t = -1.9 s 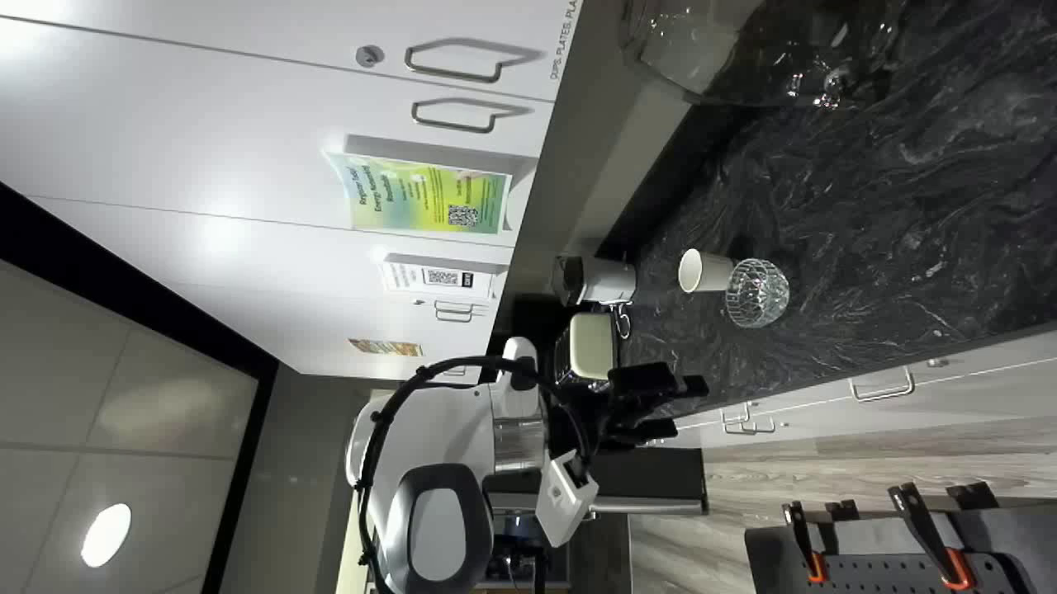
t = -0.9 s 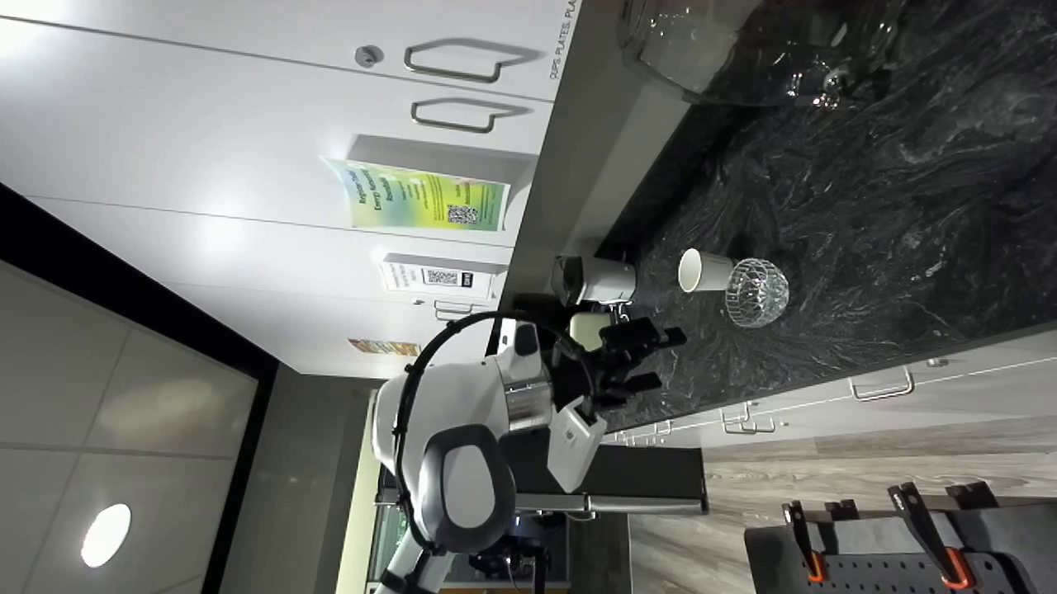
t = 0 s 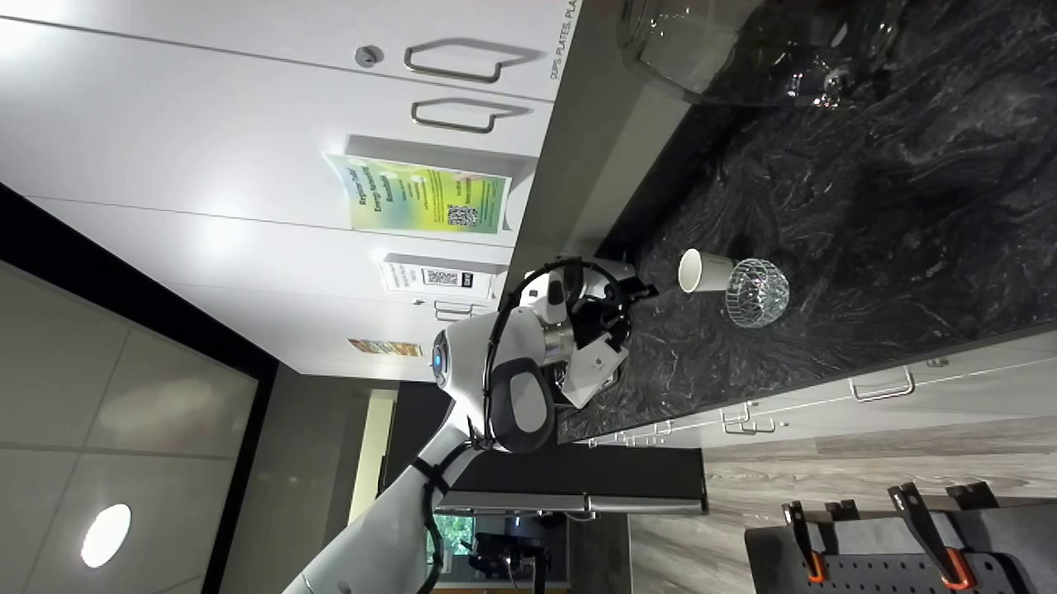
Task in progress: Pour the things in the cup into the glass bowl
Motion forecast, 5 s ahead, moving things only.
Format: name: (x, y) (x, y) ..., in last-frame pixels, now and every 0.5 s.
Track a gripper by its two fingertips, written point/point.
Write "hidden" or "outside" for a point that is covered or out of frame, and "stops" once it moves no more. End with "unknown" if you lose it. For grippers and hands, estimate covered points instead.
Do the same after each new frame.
gripper: (653, 290)/(628, 323) (653, 290)/(629, 323) (643, 279)/(625, 311) (655, 265)/(638, 297) (661, 271)/(642, 300) (671, 273)/(653, 302) (673, 276)/(655, 305) (673, 274)/(655, 301) (686, 271)/(667, 298) (692, 270)/(678, 291) (690, 276)/(687, 281)

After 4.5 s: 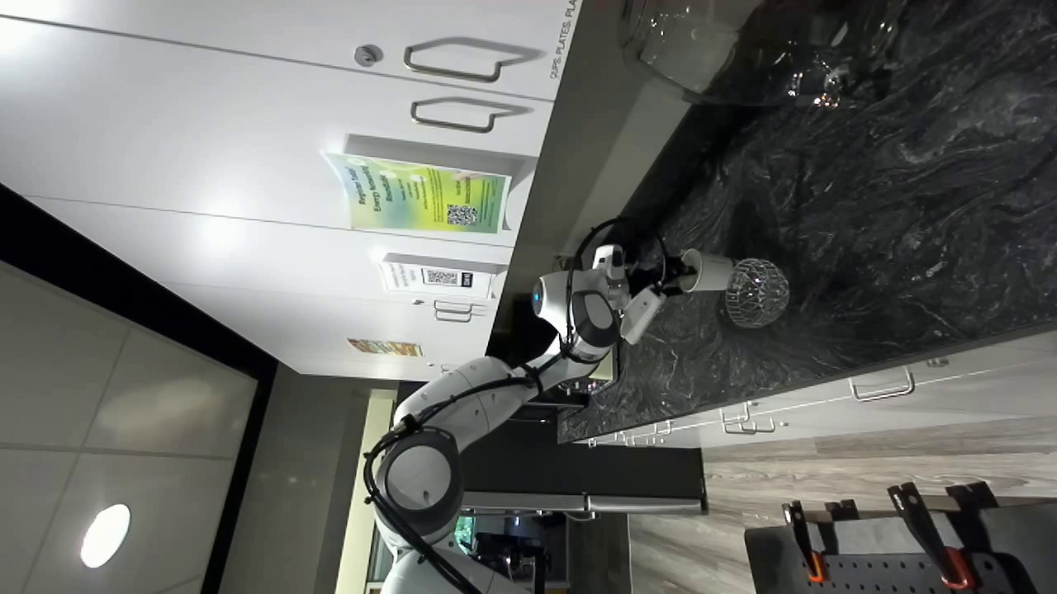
white paper cup: (705, 271) (697, 276) (689, 281) (679, 290) (663, 306) (658, 316) (661, 318) stops
gripper: (692, 270)/(679, 290) (689, 277)/(687, 280) (680, 281)/(679, 282) (660, 296)/(659, 297) (645, 314)/(644, 314) (638, 320)/(637, 321) (651, 323)/(650, 324) (654, 321)/(653, 321) (654, 322)/(653, 322) (650, 323)/(648, 323) (654, 314)/(652, 315)

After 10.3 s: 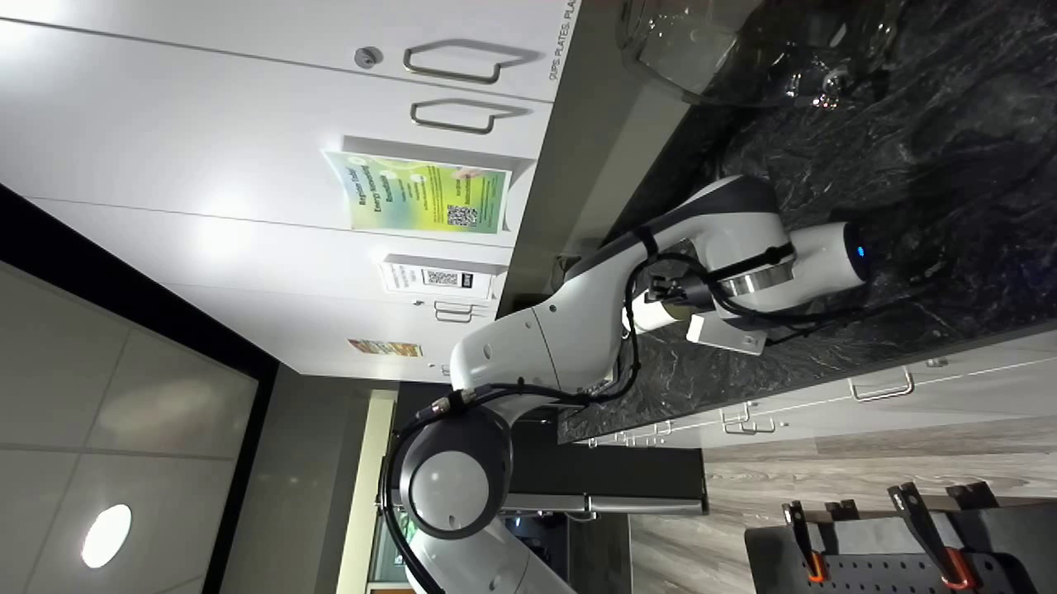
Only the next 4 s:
white paper cup: (654, 310) (652, 309) hidden hidden (684, 323) (710, 309) stops
gripper: (649, 300)/(648, 300) (646, 300)/(645, 299) (632, 307)/(630, 307) (637, 322)/(636, 322) (662, 321)/(661, 322) (690, 307)/(688, 308) (695, 299)/(694, 300) (694, 296)/(681, 306) (675, 302)/(648, 322)

